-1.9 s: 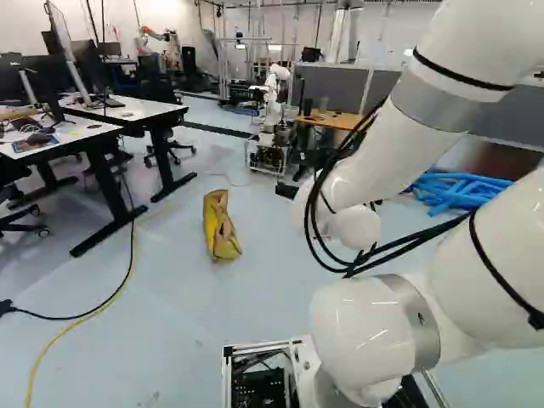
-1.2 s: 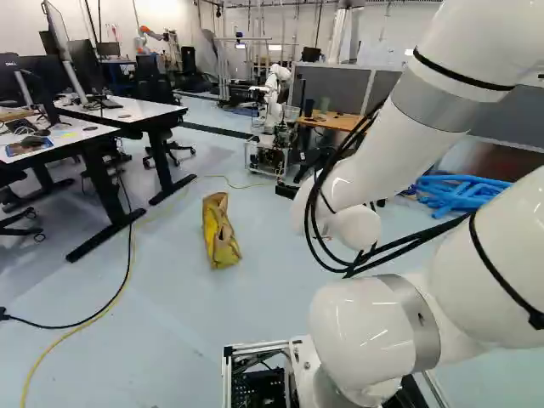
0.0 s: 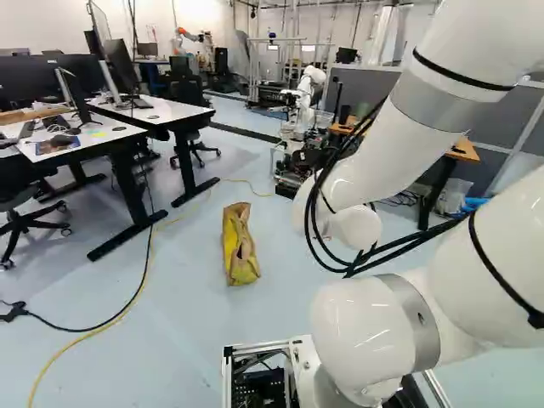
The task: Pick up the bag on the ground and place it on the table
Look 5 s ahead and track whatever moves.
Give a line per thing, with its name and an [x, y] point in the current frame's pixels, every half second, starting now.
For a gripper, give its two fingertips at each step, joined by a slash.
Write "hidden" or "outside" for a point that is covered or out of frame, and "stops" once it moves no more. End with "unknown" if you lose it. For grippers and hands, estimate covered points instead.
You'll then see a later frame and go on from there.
yellow and brown shopping bag: [241, 246] [252, 252] [253, 261] [254, 267] stops
robot's right gripper: [281, 183]/[318, 182] [281, 183]/[318, 182] [281, 183]/[318, 182] [281, 182]/[318, 181] [279, 177]/[315, 176] [274, 173]/[307, 172] [267, 178]/[299, 176] [263, 185]/[292, 184] [260, 195]/[288, 193] [255, 204]/[282, 201] [252, 212]/[278, 209]

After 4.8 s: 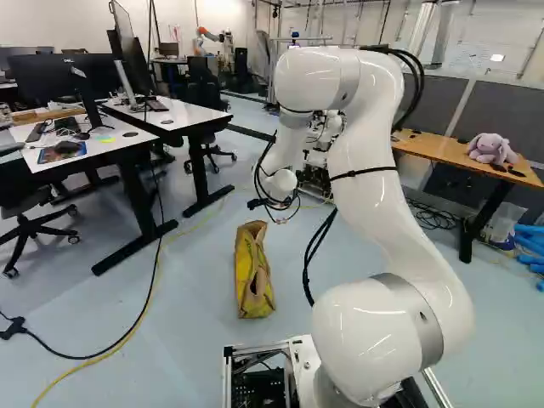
robot's right gripper: [253, 209]/[280, 206] [251, 217]/[276, 214] [249, 225]/[274, 221] [248, 233]/[273, 229] [248, 239]/[273, 235] [248, 244]/[273, 240] [248, 247]/[273, 246] [248, 252]/[273, 251] [249, 257]/[272, 255] [249, 261]/[272, 259] [257, 262]/[263, 261]

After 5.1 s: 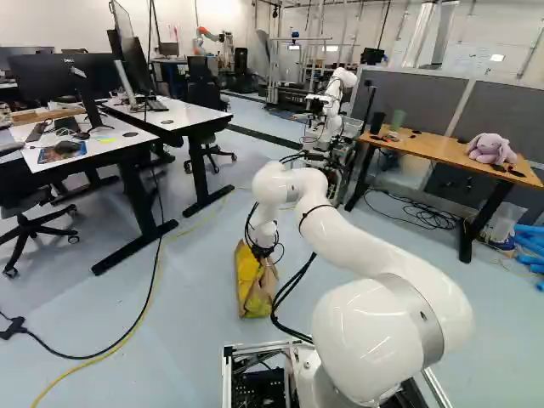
yellow and brown shopping bag: [256, 277] [257, 275] [258, 273] [259, 271] [260, 265] [261, 263] [262, 261] [264, 261] [268, 260] [269, 254] [271, 247]
robot's right gripper: [259, 262]/[261, 262] [260, 261]/[260, 261] [260, 257]/[261, 257] [260, 253]/[261, 253] [260, 248]/[261, 248] [261, 246]/[262, 246] [261, 244]/[262, 244] [263, 244]/[264, 243] [266, 243]/[267, 242] [268, 237]/[269, 237] [271, 230]/[272, 230]

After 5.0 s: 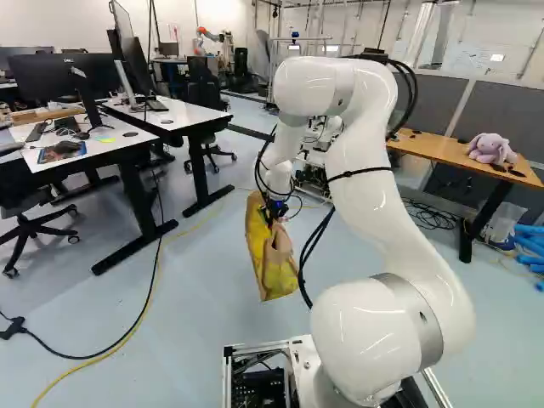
yellow and brown shopping bag: [271, 247] [274, 240] [277, 233] [279, 227] [283, 223] [286, 220] [288, 216] [290, 213] [292, 209] [294, 204] [297, 200]
robot's right gripper: [271, 230]/[272, 230] [273, 222]/[274, 222] [275, 215]/[277, 215] [279, 209]/[280, 209] [283, 206]/[284, 206] [286, 201]/[288, 201] [289, 197]/[290, 197] [291, 193]/[292, 193] [293, 189]/[294, 189] [295, 183]/[296, 183] [297, 177]/[298, 177]

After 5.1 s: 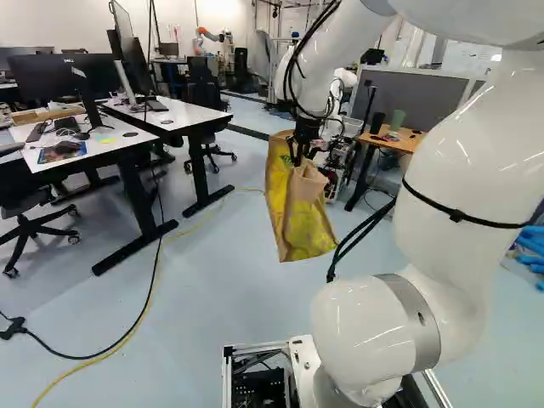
yellow and brown shopping bag: [298, 199] [300, 195] [304, 190] [307, 185] [309, 182] [311, 179] stops
robot's right gripper: [297, 176]/[298, 176] [300, 171]/[301, 171] [303, 164]/[305, 164] [307, 156]/[308, 156] [310, 148]/[311, 148] stops

